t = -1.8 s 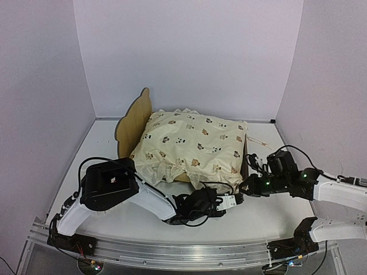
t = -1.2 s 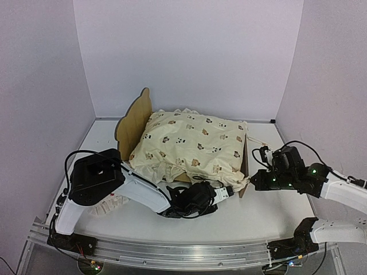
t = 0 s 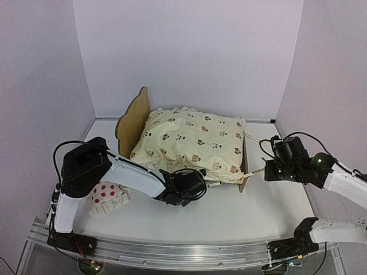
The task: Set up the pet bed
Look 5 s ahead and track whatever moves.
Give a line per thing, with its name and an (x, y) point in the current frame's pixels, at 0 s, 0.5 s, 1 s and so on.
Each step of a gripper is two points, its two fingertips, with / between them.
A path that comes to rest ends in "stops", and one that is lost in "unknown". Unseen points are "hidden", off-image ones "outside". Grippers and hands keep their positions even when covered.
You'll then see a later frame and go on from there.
wooden pet bed frame: (181, 146) (181, 146) (181, 146) (184, 147) (190, 156) (192, 157) (192, 157) (191, 159) (192, 163) (194, 169) (193, 174)
cream animal-print mattress with ties: (192, 144) (192, 144) (192, 144) (194, 147) (200, 158) (202, 160) (202, 160) (201, 162) (197, 167) (193, 172) (189, 177)
robot's left gripper: (183, 188)/(183, 188) (165, 186)/(171, 191) (143, 177)/(150, 182) (135, 170)/(142, 173) (131, 170)/(138, 173) (128, 170)/(136, 172) (128, 172)/(136, 174) (131, 173)/(138, 175) (133, 170)/(140, 172) (138, 160)/(144, 163) (143, 156)/(148, 158)
robot's right gripper: (267, 169)/(267, 169) (252, 156)/(263, 156) (241, 150)/(250, 152) (245, 160)/(248, 161) (249, 181)/(253, 183) (257, 147)/(270, 148) (255, 123)/(257, 123) (247, 140)/(247, 140) (252, 159)/(252, 159) (243, 199)/(243, 199) (246, 193)/(252, 192)

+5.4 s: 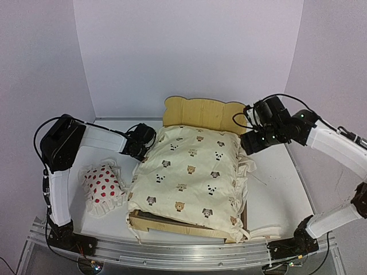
wooden pet bed frame: (193, 174) (193, 174) (193, 174) (193, 173) (194, 171) (198, 169) (203, 165) (207, 162) (212, 159) (219, 155) (223, 150)
cream animal-print mattress with ties: (190, 177) (190, 177) (190, 177) (189, 176) (190, 175) (192, 171) (193, 166) (194, 162) (199, 159) (207, 155) (212, 149)
small frilled pillow with red spots: (104, 188) (104, 188) (104, 188) (104, 188) (104, 188) (102, 187) (99, 185) stops
robot's left gripper: (139, 151)/(150, 157) (129, 147)/(144, 152) (130, 169)/(144, 175) (145, 186)/(155, 193) (145, 192)/(155, 199) (143, 192)/(153, 199) (143, 190)/(152, 196) (138, 181)/(149, 185) (139, 175)/(148, 177) (148, 166)/(157, 168) (160, 149)/(168, 150)
robot's right gripper: (243, 145)/(261, 137) (236, 117)/(251, 109) (232, 118)/(241, 112) (235, 113)/(237, 111) (237, 113)/(240, 111) (250, 116)/(253, 114) (260, 126)/(263, 125) (269, 135)/(272, 135) (276, 144)/(279, 144) (282, 151)/(285, 151) (285, 152)/(289, 153)

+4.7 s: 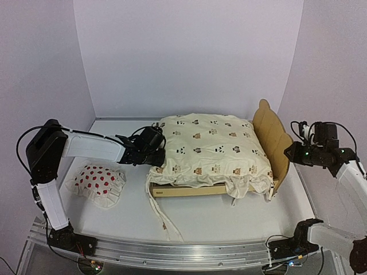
cream animal-print mattress with ties: (211, 151) (213, 147) (214, 144) (214, 144) (214, 144) (214, 144) (214, 144) (214, 144) (214, 144) (217, 144) (219, 144)
robot's left gripper: (154, 157)/(162, 158) (162, 144)/(170, 145) (153, 144)/(168, 147) (128, 143)/(151, 146) (119, 166)/(135, 168) (134, 176)/(145, 178) (133, 172)/(144, 174) (131, 174)/(141, 176) (130, 177)/(140, 179) (139, 174)/(148, 177) (143, 178)/(151, 182)
robot's right gripper: (285, 152)/(288, 153) (284, 150)/(288, 151) (273, 153)/(285, 159) (280, 127)/(298, 136) (254, 104)/(268, 116) (208, 139)/(224, 140) (169, 161)/(182, 156) (162, 160)/(173, 155) (167, 160)/(167, 160) (174, 146)/(174, 146) (178, 147)/(178, 147)

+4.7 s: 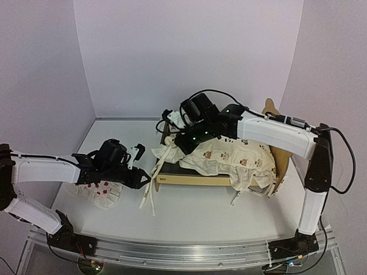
cream animal-print mattress with ties: (218, 144) (219, 144) (220, 144) (221, 143) (223, 143) (224, 143) (225, 143) stops
robot's left gripper: (141, 176)/(150, 179) (145, 178)/(153, 181) (153, 177)/(153, 177) (171, 165)/(171, 166) (189, 161)/(189, 161) (200, 179)/(209, 188) (178, 163)/(188, 170) (176, 172)/(181, 175) (185, 163)/(185, 164) (188, 146)/(188, 146) (188, 142)/(189, 142)
robot's right gripper: (177, 144)/(177, 144) (178, 148)/(178, 148) (180, 143)/(180, 143) (183, 130)/(183, 130) (185, 112)/(185, 112) (188, 118)/(188, 118) (192, 121)/(192, 121) (194, 121)/(194, 121) (196, 123)/(196, 123) (198, 120)/(198, 120) (198, 120)/(198, 120)

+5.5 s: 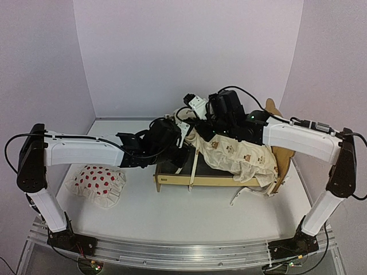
robot's left gripper: (188, 150)/(188, 150) (185, 161)/(186, 161) (181, 165)/(186, 167) (167, 170)/(184, 176) (153, 184)/(168, 191) (151, 195)/(164, 202) (150, 193)/(163, 200) (145, 191)/(163, 201) (155, 193)/(161, 196) (151, 197)/(154, 199) (141, 186)/(155, 192)
robot's right gripper: (198, 121)/(198, 121) (198, 121)/(198, 121) (197, 122)/(197, 122) (196, 127)/(196, 127) (194, 135)/(194, 135) (193, 141)/(193, 141) (192, 142)/(192, 142) (191, 146)/(191, 146) (190, 147)/(190, 147) (187, 149)/(187, 149) (185, 149)/(185, 149)

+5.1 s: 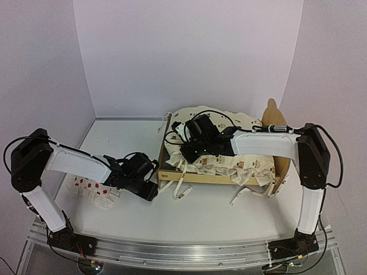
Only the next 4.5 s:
robot's left gripper: (144, 188)/(157, 194) (151, 189)/(159, 192) (151, 188)/(163, 193) (140, 179)/(158, 185) (134, 189)/(149, 192) (144, 183)/(159, 185) (146, 169)/(159, 170) (147, 178)/(160, 182) (148, 185)/(160, 190) (155, 190)/(155, 190)
robot's right gripper: (185, 149)/(185, 149) (184, 149)/(184, 149) (183, 149)/(183, 149) (180, 148)/(180, 148) (175, 149)/(176, 148) (174, 155)/(186, 149) (185, 157)/(199, 150) (194, 160)/(208, 154) (201, 170)/(215, 163) (202, 172)/(216, 166)

